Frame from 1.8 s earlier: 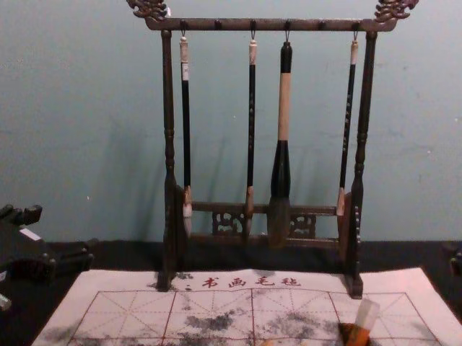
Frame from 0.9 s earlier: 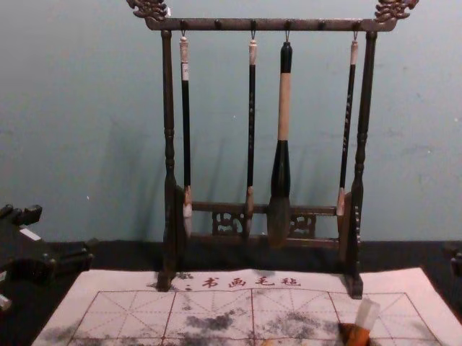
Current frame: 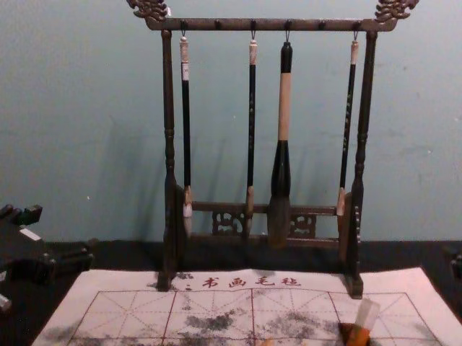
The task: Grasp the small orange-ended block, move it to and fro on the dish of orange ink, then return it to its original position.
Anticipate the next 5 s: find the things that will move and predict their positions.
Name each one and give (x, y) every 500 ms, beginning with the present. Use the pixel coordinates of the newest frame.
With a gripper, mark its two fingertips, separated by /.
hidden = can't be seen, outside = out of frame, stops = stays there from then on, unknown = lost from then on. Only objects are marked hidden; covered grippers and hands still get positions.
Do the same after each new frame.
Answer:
small orange-ended block: (362, 327) (362, 327) (362, 327) (362, 327) (362, 327) (362, 327) (362, 327) (362, 327) (362, 327) (360, 315) (342, 296)
robot's right gripper: (449, 251)/outside (422, 277)/outside (375, 289)/(432, 282) (344, 300)/(402, 306) (335, 300)/(393, 309) (335, 298)/(393, 305) (344, 299)/(383, 304) (359, 301)/(372, 303) (363, 302)/(370, 303) (360, 288)/(368, 289) (361, 240)/(368, 239)

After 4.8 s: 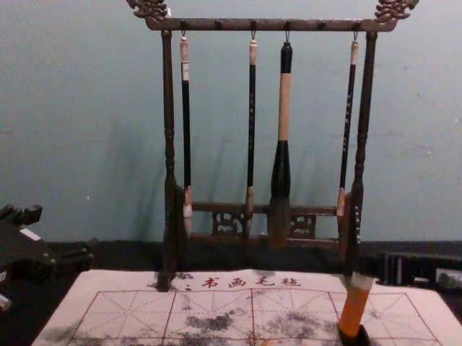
small orange-ended block: (357, 297) (320, 294) (285, 296) (262, 318) (256, 326) (257, 329) (258, 332) (257, 335) (260, 337) (264, 338) (264, 342)
robot's right gripper: (360, 262)/(368, 262) (338, 228)/(345, 225) (278, 262)/(283, 257) (255, 285)/(260, 280) (248, 297)/(253, 292) (250, 297)/(256, 293) (251, 302)/(256, 297) (249, 304)/(254, 299) (252, 306)/(257, 301) (258, 307)/(263, 302) (258, 316)/(263, 310)

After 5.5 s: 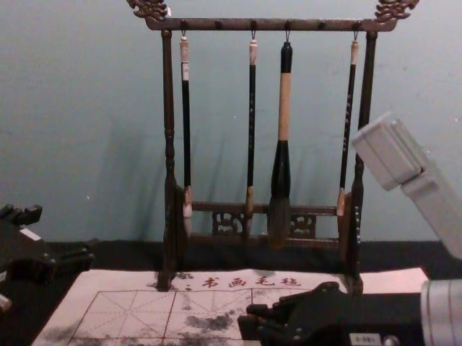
small orange-ended block: (252, 345) (241, 344) (242, 339) (255, 336) (266, 339) (262, 345) (244, 345) (235, 342) (247, 335) (260, 336) (265, 340)
robot's right gripper: (247, 322)/(252, 316) (234, 320)/(239, 314) (234, 312)/(239, 306) (247, 305)/(252, 300) (261, 310)/(266, 304) (255, 322)/(260, 316) (236, 323)/(241, 317) (227, 314)/(233, 308) (239, 305)/(244, 300) (254, 306)/(259, 301) (262, 313)/(267, 308)

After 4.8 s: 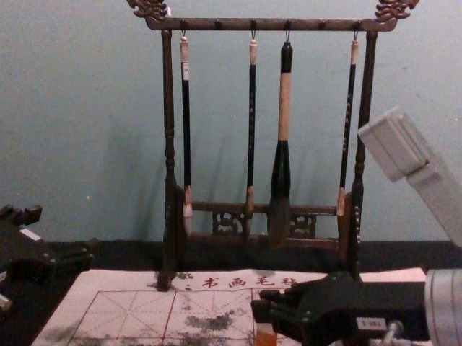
small orange-ended block: (266, 337) (265, 344) (249, 345) (238, 343) (244, 337) (252, 333) (258, 315) (297, 252) (365, 267) (367, 293) (363, 304)
robot's right gripper: (259, 307)/(264, 301) (260, 320)/(265, 314) (242, 324)/(247, 318) (230, 317)/(236, 312) (237, 307)/(242, 302) (249, 303)/(254, 298) (253, 281)/(258, 276) (294, 215)/(300, 211) (362, 231)/(369, 228) (367, 262)/(374, 258) (358, 268)/(365, 264)

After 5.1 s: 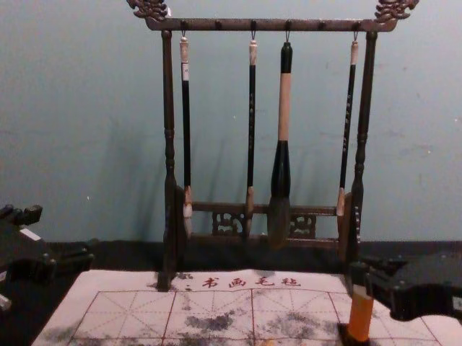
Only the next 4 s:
small orange-ended block: (362, 303) (361, 314) (360, 326) stops
robot's right gripper: (358, 268)/(365, 264) (357, 278)/(364, 275) (355, 299)/(361, 295) (352, 304)/(359, 301) (349, 305)/(361, 298) (334, 311)/(371, 291) (328, 307)/(380, 278) (393, 263)/(455, 238) (404, 309)/outside

